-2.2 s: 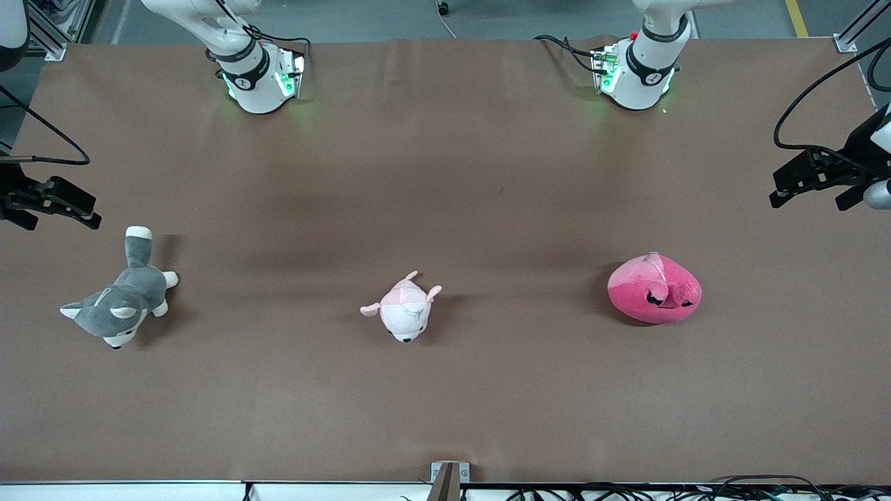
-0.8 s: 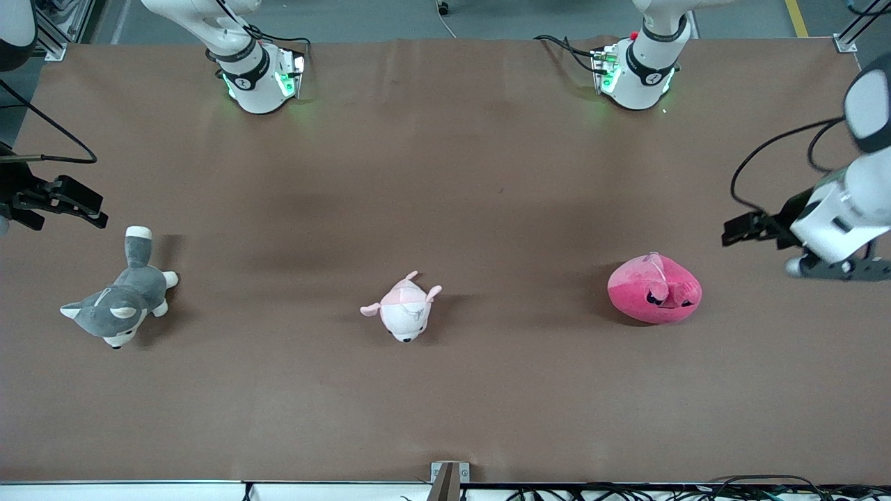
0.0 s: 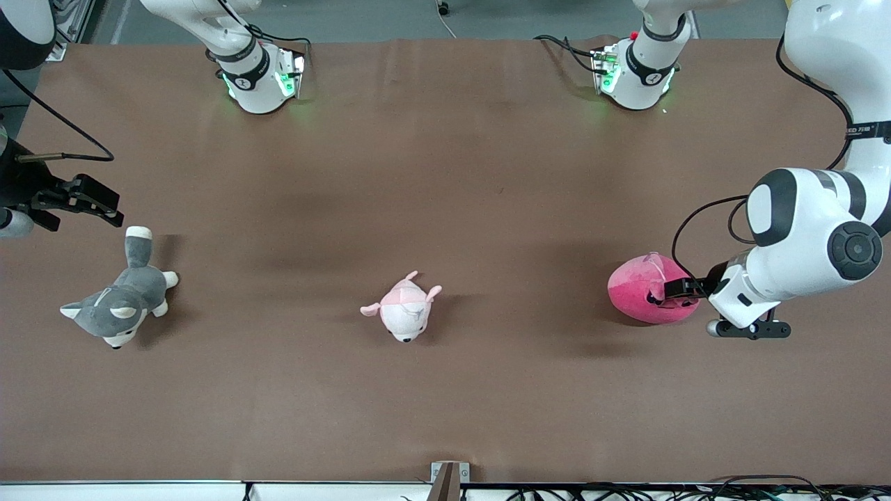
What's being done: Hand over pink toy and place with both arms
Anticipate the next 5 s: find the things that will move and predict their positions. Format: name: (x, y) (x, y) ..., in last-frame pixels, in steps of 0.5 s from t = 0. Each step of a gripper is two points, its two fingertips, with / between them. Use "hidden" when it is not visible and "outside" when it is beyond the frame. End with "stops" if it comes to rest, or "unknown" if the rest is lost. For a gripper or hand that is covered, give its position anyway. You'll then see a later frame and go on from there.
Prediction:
round bright pink plush toy: (654, 289) (654, 289) (655, 297) (637, 310) (552, 286) (453, 239) (380, 217) stops
robot's left gripper: (667, 295)/(709, 296) (673, 298)/(704, 297) (681, 299)/(685, 298) (659, 302)/(664, 301) (576, 279)/(581, 278) (440, 214)/(445, 214) (377, 193)/(382, 194) stops
robot's right gripper: (59, 226)/(118, 222) (61, 227)/(119, 224) (63, 228)/(121, 224) (61, 228)/(119, 225) (58, 228)/(116, 225) (72, 234)/(128, 231) (164, 234)/(211, 221) (221, 219)/(263, 203) (270, 212)/(306, 199) (294, 204)/(330, 192) (310, 203)/(347, 192)

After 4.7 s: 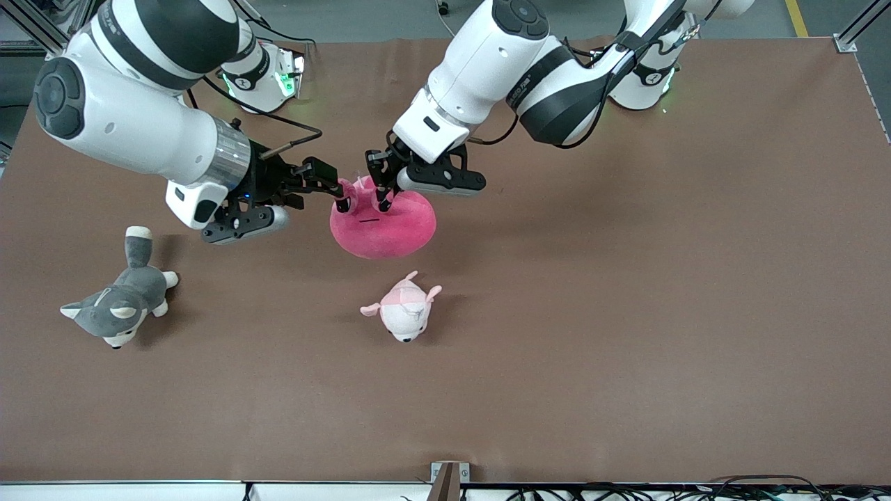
round bright pink plush toy: (383, 220) (384, 221) (386, 223) (386, 223) (376, 226) (367, 229) (357, 232) (322, 248) (286, 265) (250, 282) (255, 285)
robot's left gripper: (377, 196)/(383, 196) (378, 197)/(384, 198) (380, 198)/(385, 199) (381, 200)/(386, 200) (381, 200)/(387, 201) (382, 201)/(387, 201) (373, 199)/(395, 201) (410, 198)/(461, 200) (575, 204)/(630, 202) (688, 221)/(742, 222) (731, 190)/(788, 190)
robot's right gripper: (304, 203)/(341, 191) (314, 202)/(351, 191) (321, 204)/(358, 193) (324, 205)/(358, 195) (328, 204)/(359, 194) (347, 199)/(353, 197) (345, 201)/(349, 199) (309, 213)/(314, 212) (237, 242)/(241, 241) (220, 266)/(223, 264) (224, 268)/(227, 266)

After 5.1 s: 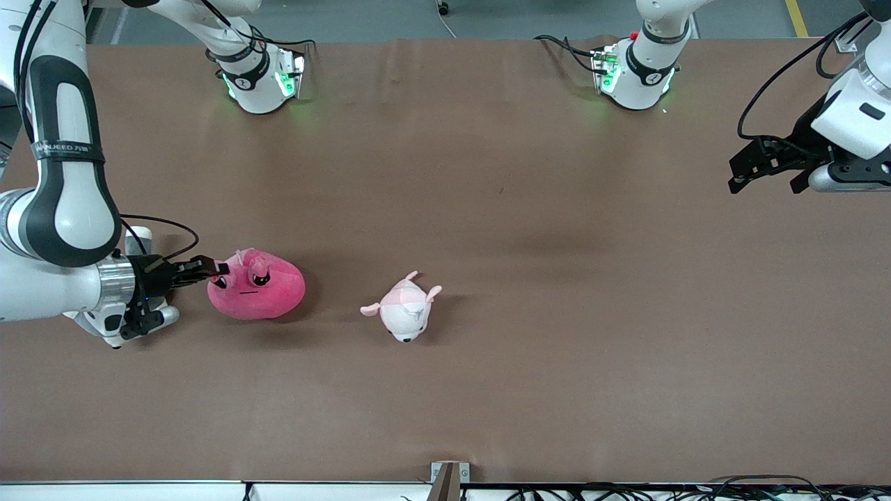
round bright pink plush toy: (256, 285) (257, 297) (259, 296) (259, 296) (256, 300) stops
robot's left gripper: (732, 190)/(789, 190) (746, 196)/(804, 196) (773, 204)/(833, 201) (770, 203)/(829, 200) (768, 202)/(827, 199) (761, 202)/(819, 200) stops
robot's right gripper: (224, 269)/(227, 268) (226, 279)/(229, 278) (228, 280)/(230, 279) (228, 281)/(233, 278) (203, 295)/(227, 281) (148, 292)/(185, 277) (99, 264)/(149, 263) (56, 206)/(111, 204) (64, 194)/(118, 193) (58, 194)/(114, 193) (55, 194)/(111, 193)

